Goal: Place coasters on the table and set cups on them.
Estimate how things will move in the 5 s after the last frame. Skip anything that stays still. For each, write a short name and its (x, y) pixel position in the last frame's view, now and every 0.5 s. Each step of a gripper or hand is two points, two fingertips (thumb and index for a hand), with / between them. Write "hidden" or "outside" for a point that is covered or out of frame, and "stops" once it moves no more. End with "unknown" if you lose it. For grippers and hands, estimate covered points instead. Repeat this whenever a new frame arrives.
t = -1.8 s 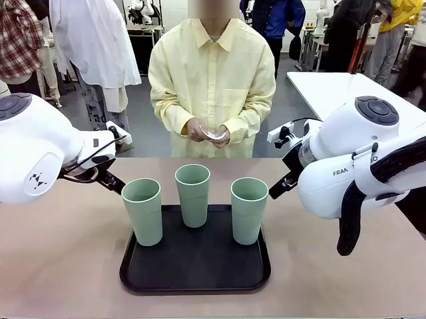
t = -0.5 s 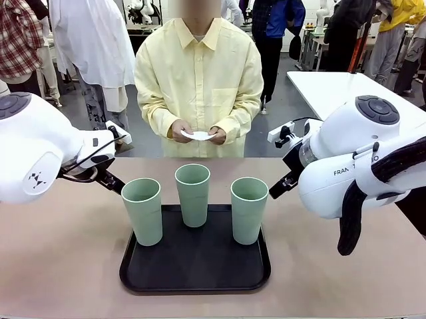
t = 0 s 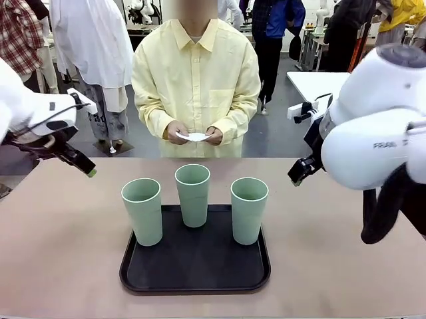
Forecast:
white paper coaster: (196, 137) (196, 136) (195, 136) (196, 136) (196, 136) (196, 136) (204, 138) (264, 162) (324, 185) stops
white paper coaster: (194, 138) (193, 136) (192, 137) (193, 137) (193, 137) (194, 137) (191, 138) (194, 135) (197, 133) (195, 128) (193, 126)
white paper coaster: (193, 138) (192, 136) (192, 137) (192, 137) (192, 137) (193, 137) (190, 138) (192, 135) (194, 132) (193, 128) (191, 125)
hand on the left: (187, 135)/(190, 140) (186, 134)/(189, 138) (185, 135)/(188, 139) (186, 135)/(188, 139) (186, 135)/(188, 139) (186, 135)/(189, 140) (186, 134)/(188, 140) (188, 132)/(192, 138) (190, 130)/(196, 136) (188, 126)/(196, 132) (185, 125)/(194, 130)
hand on the right: (206, 134)/(203, 140) (206, 133)/(202, 138) (206, 134)/(202, 139) (206, 134)/(202, 139) (206, 134)/(202, 139) (207, 134)/(203, 139) (218, 132)/(209, 140) (270, 157)/(270, 158) (322, 182)/(331, 176) (249, 145)/(250, 149) (204, 124)/(199, 132)
robot's left gripper: (93, 174)/(69, 159) (72, 193)/(47, 181) (75, 181)/(55, 177) (28, 139)/(32, 161) (5, 143)/(6, 170) outside stops
robot's right gripper: (323, 170)/(295, 183) (338, 193)/(303, 208) (336, 178)/(302, 179) (401, 150)/(393, 122) outside outside outside stops

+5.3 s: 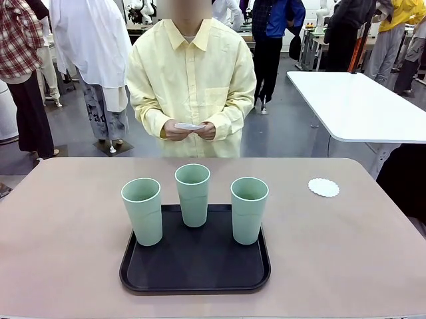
white paper coaster: (190, 126) (189, 127) (196, 128) (201, 128) stops
white paper coaster: (188, 126) (187, 127) (194, 128) (199, 128) stops
hand on the left: (182, 125)/(192, 131) (181, 126)/(191, 131) (190, 125)/(197, 131) (194, 125)/(200, 131) (194, 124)/(200, 130) (196, 125)/(201, 130) stops
hand on the right: (200, 125)/(194, 132) (199, 125)/(193, 131) (204, 125)/(199, 131) (208, 125)/(203, 131) stops
robot's right gripper: outside (384, 175)/(379, 174) (329, 157)/(325, 176) (322, 153)/(316, 173) (326, 152)/(330, 177) (311, 146)/(314, 168) (293, 175)/(299, 196) (289, 182)/(296, 202) (287, 184)/(294, 205) (276, 194)/(285, 216) (264, 199)/(272, 219)

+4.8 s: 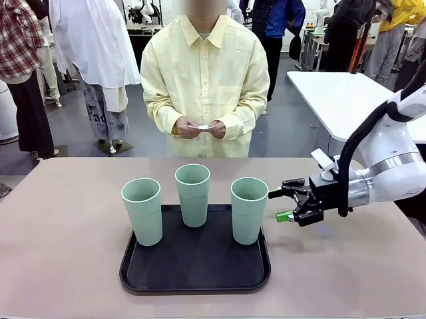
green plastic cup: (248, 211) (247, 209) (244, 208) (242, 207) (243, 209) (245, 212) (244, 213) (252, 198) (262, 151) (295, 136) (329, 121)
robot's right gripper: (269, 196)/(277, 217) (257, 199)/(264, 220) (249, 200)/(256, 221) (247, 203)/(254, 223) (244, 207)/(252, 228) (238, 211)/(248, 233) (237, 217)/(241, 227) (247, 198)/(250, 214) (257, 155)/(257, 170) (260, 155)/(260, 169) (322, 118)/(318, 128)

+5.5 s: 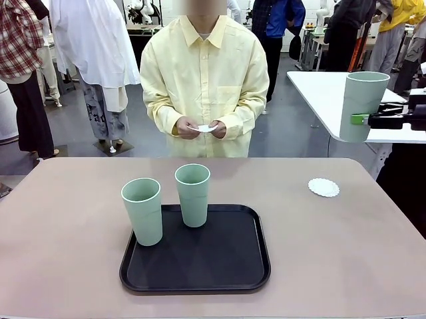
green plastic cup: (362, 106) (355, 109) (341, 123) (344, 139) (342, 150) (341, 152) (337, 156) (335, 159) (335, 162) (333, 166) (331, 166)
robot's right gripper: (357, 112)/(351, 119) (357, 112)/(351, 119) (333, 126)/(332, 138) (337, 142)/(340, 155) (333, 153)/(339, 164) (332, 154)/(338, 165) (329, 157)/(335, 169) (326, 160)/(333, 172) (327, 164)/(333, 176) (325, 168)/(331, 179) (323, 167)/(330, 180)

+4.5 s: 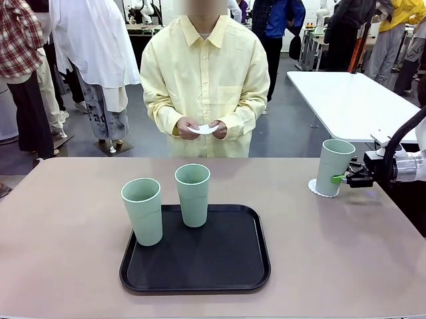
robot's right gripper: (325, 168)/(331, 179) (323, 167)/(330, 180) (324, 166)/(331, 179) (325, 170)/(333, 183) (335, 173)/(344, 186) (355, 172)/(361, 185) (356, 162)/(355, 174) (371, 165)/(361, 178) (380, 152)/(367, 165) (378, 156)/(365, 169) (378, 156)/(365, 169)

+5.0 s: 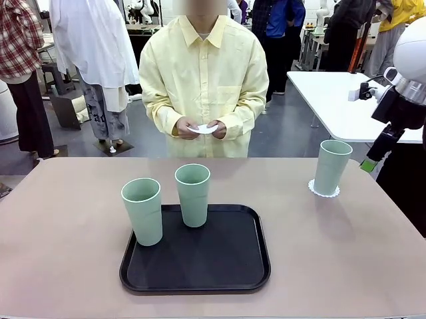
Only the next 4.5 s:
white paper coaster: (202, 130) (202, 130) (202, 130) (202, 130) (201, 130) (200, 129) (198, 129) (193, 127) (193, 119) (195, 116)
hand on the left: (198, 128)/(200, 134) (197, 128)/(200, 134) (197, 129)/(200, 134) (196, 129)/(200, 134) (195, 129)/(199, 134) (193, 128)/(198, 133) (191, 127)/(196, 132) (187, 125)/(192, 131) (189, 119)/(194, 122) (191, 118)/(197, 118)
hand on the right: (208, 126)/(208, 132) (208, 126)/(208, 132) (208, 126)/(208, 133) (208, 126)/(208, 133) (209, 127)/(209, 133) (209, 126)/(209, 132) (209, 126)/(208, 131) (212, 128)/(210, 133) (210, 153)/(212, 160) (208, 150)/(209, 157)
robot's right gripper: (378, 156)/(365, 169) (385, 158)/(371, 168) outside/(422, 156) outside outside outside stops

